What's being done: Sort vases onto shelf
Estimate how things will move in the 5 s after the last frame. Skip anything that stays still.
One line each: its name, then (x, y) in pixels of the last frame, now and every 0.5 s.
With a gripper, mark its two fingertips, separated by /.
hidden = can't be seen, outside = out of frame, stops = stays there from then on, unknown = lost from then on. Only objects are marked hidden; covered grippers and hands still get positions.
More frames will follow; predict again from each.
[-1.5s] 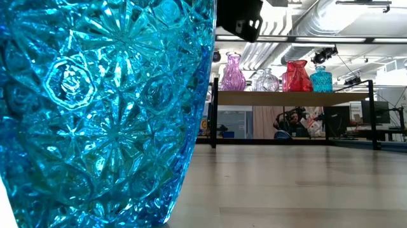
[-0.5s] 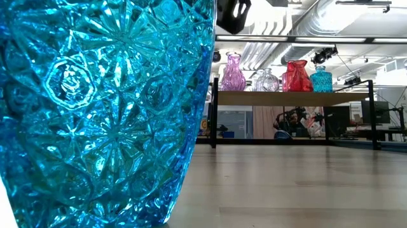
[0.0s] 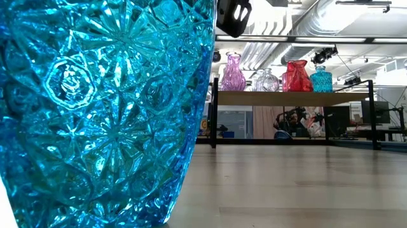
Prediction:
blue square cut-glass vase: (102, 79) (105, 80) (109, 80) (121, 82) (99, 86) (83, 95) (64, 105) (45, 115) (64, 127) (66, 132) (66, 132)
robot's right gripper: outside outside outside outside/(147, 34) (144, 11)/(152, 34) (146, 19)/(150, 31) (130, 25)/(135, 39) (124, 18)/(129, 32) (151, 39)/(154, 47) (180, 90)/(181, 92) (196, 89)/(197, 92)

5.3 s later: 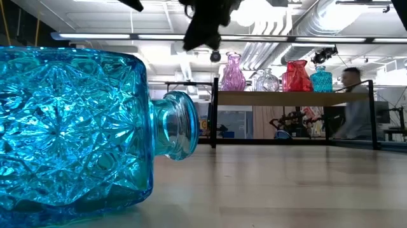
robot's left gripper: (142, 0)/outside (140, 3)/(137, 0) (130, 12)/(127, 10) (137, 13)/(136, 12) (138, 20)/(138, 18) (134, 19)/(133, 16) (131, 20)/(129, 16) (125, 20)/(123, 16) stops
robot's right gripper: (186, 45)/(186, 49) (203, 29)/(203, 33) (213, 26)/(212, 30) (208, 19)/(206, 24) outside/(205, 11) outside/(182, 4) outside/(167, 3) outside/(184, 33) (187, 42)/(202, 81) (183, 63)/(199, 100) (173, 51)/(188, 88)

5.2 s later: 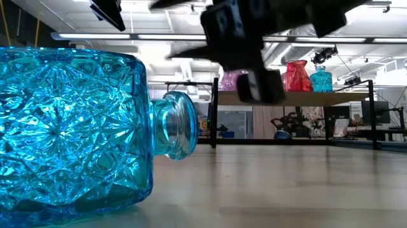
blue square cut-glass vase: (66, 132) (66, 132) (66, 132) (66, 132) (66, 132) (65, 132) (57, 130) (55, 127) (86, 117) (160, 97) (234, 77)
robot's right gripper: (153, 16)/(166, 55) outside outside/(108, 11) (144, 42)/(166, 81) (155, 60)/(179, 99) (145, 66)/(168, 106) (131, 79)/(153, 116) (144, 99)/(145, 100) (154, 90)/(154, 91) (206, 75)/(206, 76) (258, 52)/(258, 52)

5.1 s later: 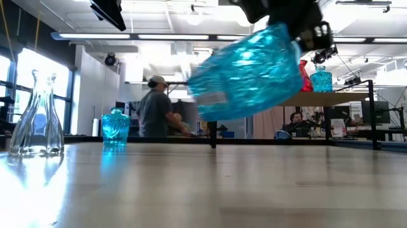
blue square cut-glass vase: (249, 73) (293, 66) (332, 64) (336, 67) (340, 70) (331, 68) (321, 59) (319, 52) (322, 50) (326, 49) (334, 49)
robot's left gripper: (125, 20)/(123, 15) (127, 23)/(126, 18) (130, 27)/(130, 23) stops
robot's right gripper: (269, 47)/(269, 47) (311, 36)/(311, 36) (335, 41)/(335, 41) (345, 44)/(345, 44) (344, 49)/(344, 49) (337, 52)/(337, 52) (324, 36)/(324, 36) (326, 34)/(326, 34) (332, 31)/(332, 31) (335, 31)/(335, 31) (344, 32)/(344, 32)

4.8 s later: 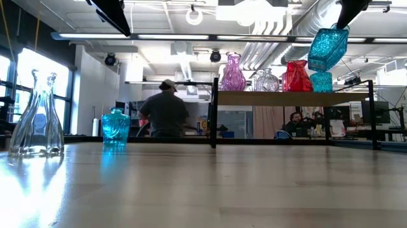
blue square cut-glass vase: (329, 47) (344, 53) (349, 59) (349, 65) (342, 68) (336, 72) (334, 74) (333, 75) stops
robot's right gripper: (339, 30)/(339, 30) (359, 36)/(359, 36) (360, 38)/(360, 38) (354, 45)/(354, 45) (344, 50)/(344, 50) (338, 52)/(338, 52) (336, 54)/(336, 54) (335, 56)/(335, 56) (335, 56)/(334, 56) (336, 58)/(334, 57) (333, 57)/(330, 56)

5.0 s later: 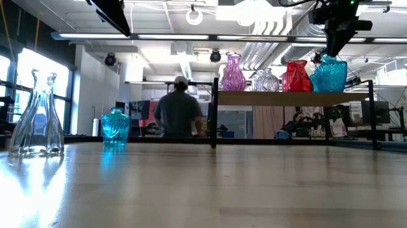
robot's right gripper: (333, 57)/(330, 56) (336, 56)/(333, 55) (340, 51)/(337, 49) (344, 44)/(343, 43) (340, 37)/(339, 38) (341, 23)/(340, 27) (370, 30)/(374, 34) outside outside outside outside

